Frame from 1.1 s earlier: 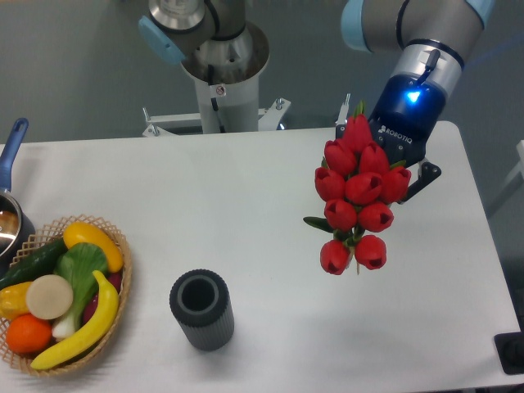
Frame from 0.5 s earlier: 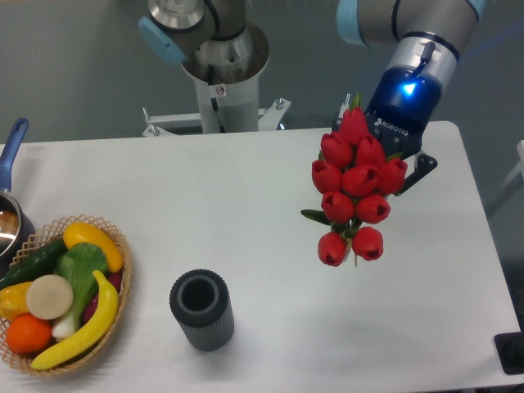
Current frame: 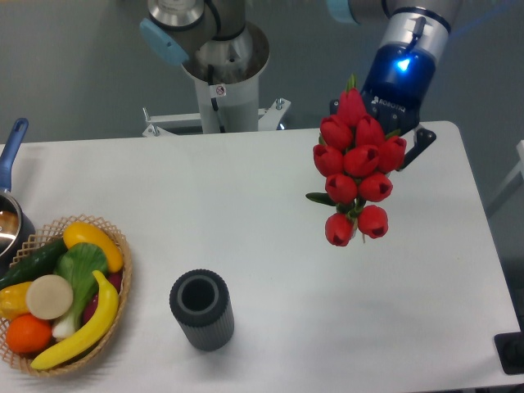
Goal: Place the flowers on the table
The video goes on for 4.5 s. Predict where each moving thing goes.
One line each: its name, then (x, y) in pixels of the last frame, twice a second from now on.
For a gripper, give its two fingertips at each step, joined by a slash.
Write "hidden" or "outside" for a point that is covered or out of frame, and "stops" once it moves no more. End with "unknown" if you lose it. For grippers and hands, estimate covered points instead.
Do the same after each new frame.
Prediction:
red tulip bouquet: (356, 165) (341, 178) (329, 192) (325, 205) (321, 219) (317, 231) (312, 237) (295, 233) stops
gripper: (371, 193)/(343, 183) (370, 185)/(344, 180) (354, 194)/(330, 190) (355, 196)/(335, 191) (343, 215)/(327, 208) (337, 228)/(322, 220) (337, 236)/(320, 227) (342, 239)/(317, 225) (363, 228)/(322, 208) (409, 186)/(359, 172)

